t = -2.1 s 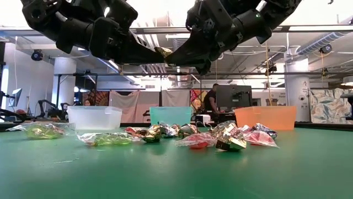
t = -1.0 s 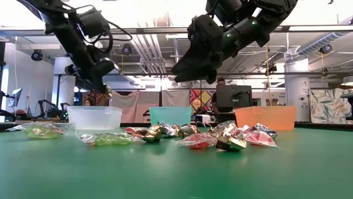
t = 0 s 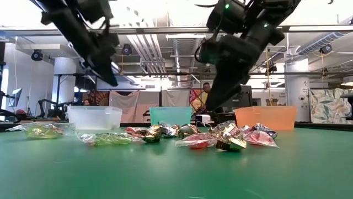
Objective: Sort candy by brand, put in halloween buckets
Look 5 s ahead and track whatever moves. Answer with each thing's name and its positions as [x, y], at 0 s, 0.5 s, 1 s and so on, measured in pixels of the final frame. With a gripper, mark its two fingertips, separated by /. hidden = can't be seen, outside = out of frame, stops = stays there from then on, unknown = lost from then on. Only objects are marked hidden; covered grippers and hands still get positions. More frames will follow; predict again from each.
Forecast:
gold-wrapped chocolate: [175, 129] [175, 129] [174, 130] [171, 130] [163, 106] [147, 62] [145, 54] [145, 55] [143, 54] hidden hidden
silver-wrapped chocolate: [156, 129] [155, 129] [155, 129] [148, 129] stops
robot's left gripper: [115, 85]/[117, 85] [124, 61]/[125, 61] [125, 60]/[125, 60] [125, 60]/[125, 60] [126, 59]/[126, 59] [137, 54]/[135, 52] [149, 54]/[148, 53] [148, 50]/[148, 49] [146, 49]/[147, 49] [118, 59]/[119, 60] [100, 90]/[102, 90]
robot's right gripper: [207, 105]/[207, 111] [189, 111]/[187, 109] [178, 134]/[178, 131] [174, 136]/[173, 134] [168, 112]/[168, 111] [149, 64]/[149, 64] [144, 52]/[144, 52] [144, 53]/[145, 54] [144, 52]/[147, 57] [149, 56]/[155, 61] [151, 62]/[158, 67]

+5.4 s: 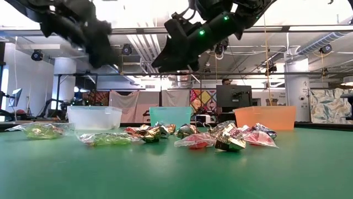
silver-wrapped chocolate: [225, 128] [225, 128] [225, 128] [225, 128] [225, 128] [225, 128] [225, 128] [226, 128] [220, 122] [182, 88] hidden
robot's left gripper: [123, 63]/[122, 55] [116, 31]/[108, 18] [115, 10]/outside outside [132, 8]/outside [139, 42]/[135, 33] [137, 53]/[134, 46] [136, 56]/[134, 49] [137, 56]/[134, 50] [137, 58]/[134, 50] [133, 66]/[130, 59]
robot's right gripper: [152, 66]/[158, 71] [177, 91]/[178, 94] [216, 101]/[214, 105] [257, 95]/[255, 100] [259, 98]/[257, 102] [235, 104]/[234, 108] [233, 103]/[235, 108] [227, 128]/[229, 128] [225, 124]/[225, 124] [173, 77]/[173, 77] [171, 91]/[174, 92]

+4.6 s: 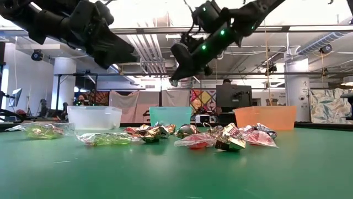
gold-wrapped chocolate: [168, 130] [168, 130] [168, 130] [168, 130] [167, 129] [163, 123] [148, 69] [137, 34] [128, 34] [116, 48] [104, 62]
robot's left gripper: [135, 60]/[133, 52] [132, 68]/[129, 61] [136, 33]/[135, 27] [138, 28]/[136, 22] [138, 29]/[136, 23] [135, 39]/[134, 34] [131, 39]/[120, 31] [136, 27]/[126, 17] [136, 26]/[133, 22] [137, 27]/[137, 27] [120, 60]/[120, 60]
robot's right gripper: [173, 79]/[173, 79] [170, 85]/[173, 87] [171, 96]/[169, 96] [168, 113]/[166, 110] [168, 134]/[167, 131] [163, 121]/[163, 121] [154, 72]/[154, 72] [143, 33]/[143, 33] [141, 25]/[141, 25] [143, 27]/[143, 32] [166, 42]/[168, 51]

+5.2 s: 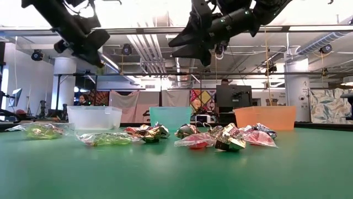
gold-wrapped chocolate: [100, 67] [99, 102] [103, 125] stops
silver and blue wrapped chocolate: [264, 132] [264, 132] [264, 132] [264, 132] [264, 132] [263, 132] [238, 118] [180, 83] hidden hidden hidden
robot's left gripper: [100, 67]/[100, 67] [93, 95]/[94, 94] [98, 91]/[102, 90] [125, 46]/[126, 42] [128, 46]/[129, 42] [130, 49]/[131, 45] [134, 53]/[135, 49] [134, 54]/[134, 49] [128, 57]/[128, 53] [89, 76]/[86, 70] [76, 101]/[71, 98]
robot's right gripper: [169, 46]/[172, 55] [170, 55]/[173, 64] [183, 72]/[187, 81] [256, 103]/[262, 110] [260, 110]/[266, 113] [263, 137]/[267, 138] [245, 116]/[245, 117] [179, 85]/[179, 85] [169, 100]/[173, 101] [182, 88]/[187, 89] [187, 79]/[192, 82]

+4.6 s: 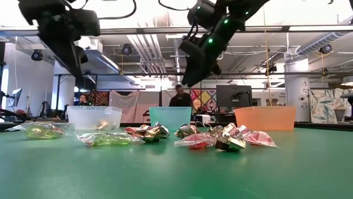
orange candy in clear wrapper: [55, 129] [58, 125] [61, 120] [74, 106] [124, 50] [157, 20] [163, 27] [187, 65] hidden hidden hidden
robot's left gripper: [79, 78]/[75, 72] [76, 108]/[71, 105] [69, 132]/[65, 133] [98, 100]/[98, 100] outside [166, 3]/[166, 3] [173, 7]/[173, 7] [170, 20]/[170, 14] [135, 74]/[131, 68] [131, 86]/[127, 82] [154, 111]/[152, 111]
robot's right gripper: [183, 85]/[188, 87] [188, 78]/[192, 80] [191, 81]/[195, 84] [190, 85]/[194, 87] [165, 38]/[166, 44] [159, 13]/[158, 24] [159, 20]/[159, 21] [182, 65]/[182, 65] [243, 89]/[243, 88] [253, 101]/[256, 100] [250, 102]/[258, 99]

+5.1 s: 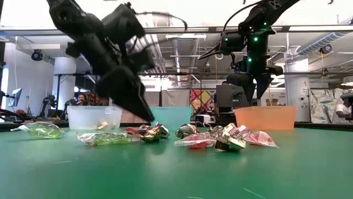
silver-wrapped chocolate: [147, 129] [147, 130] [159, 90] [162, 80] hidden hidden hidden hidden hidden hidden hidden
silver and blue wrapped chocolate: [161, 130] [161, 130] [161, 130] [161, 130] [161, 130] [161, 130] [161, 130] [161, 130] [161, 130] [162, 131] [164, 122]
robot's left gripper: [153, 120]/[151, 122] [152, 131]/[152, 132] [162, 90]/[162, 90] [165, 86]/[165, 86] [167, 93]/[169, 93] [150, 77]/[149, 75] [138, 68]/[135, 64] [144, 68]/[142, 64] [144, 73]/[142, 69] [142, 66]/[141, 62] [142, 63]/[141, 60]
robot's right gripper: [250, 102]/[258, 99] [250, 102]/[258, 99] [250, 104]/[258, 101] [245, 103]/[254, 100] [244, 103]/[252, 100] [231, 101]/[237, 100] [230, 95]/[228, 97] [205, 90]/[204, 95] [168, 108]/[169, 111] [158, 127]/[160, 128] [159, 125]/[159, 125]

